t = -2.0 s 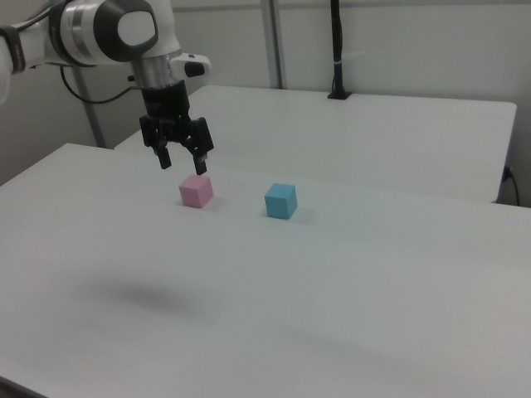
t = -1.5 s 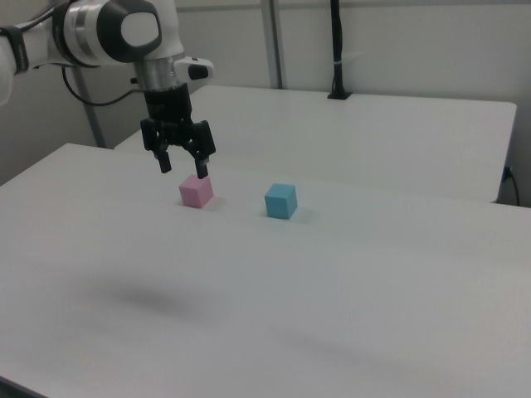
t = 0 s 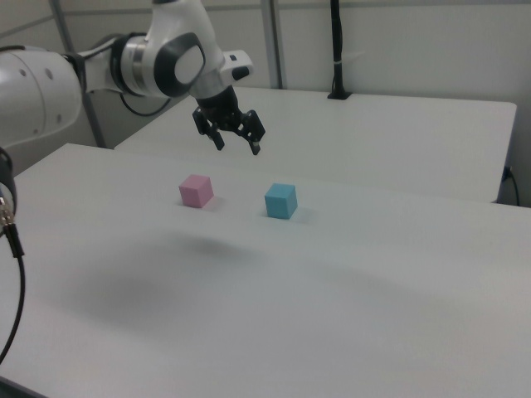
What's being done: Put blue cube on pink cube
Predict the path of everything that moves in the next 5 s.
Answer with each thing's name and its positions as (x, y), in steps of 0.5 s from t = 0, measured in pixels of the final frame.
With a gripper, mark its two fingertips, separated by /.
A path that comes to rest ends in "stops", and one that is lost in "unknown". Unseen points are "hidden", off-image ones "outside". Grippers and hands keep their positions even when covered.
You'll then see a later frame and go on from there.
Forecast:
blue cube: (281, 201) (281, 201) (281, 201) (282, 201) (283, 201) (284, 201) (283, 202) (282, 202) (280, 201) (272, 176) (264, 151)
gripper: (257, 152)/(224, 149) (268, 161)/(236, 157) (276, 188)/(247, 184) (286, 195)/(257, 191) (290, 195)/(261, 192) (290, 195)/(261, 192) (291, 194)/(262, 191) (297, 198)/(268, 195) (292, 204)/(271, 202) (284, 160)/(265, 159) (274, 153)/(256, 152)

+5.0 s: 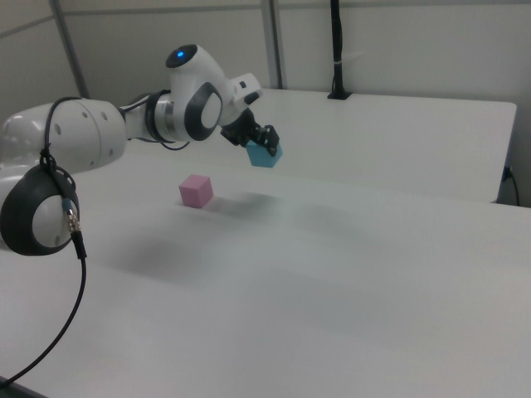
blue cube: (264, 151) (235, 153) (206, 154) (191, 159) (194, 168) (195, 171) (194, 169) (194, 172) stops
gripper: (274, 153)/(256, 152) (229, 146)/(212, 145) (200, 148)/(183, 146) (202, 165)/(186, 162) (204, 174)/(188, 171) (205, 175)/(188, 171) (204, 173)/(187, 170) (202, 171)/(185, 168) (204, 171)/(179, 166) (203, 166)/(178, 161) (208, 144)/(181, 137)

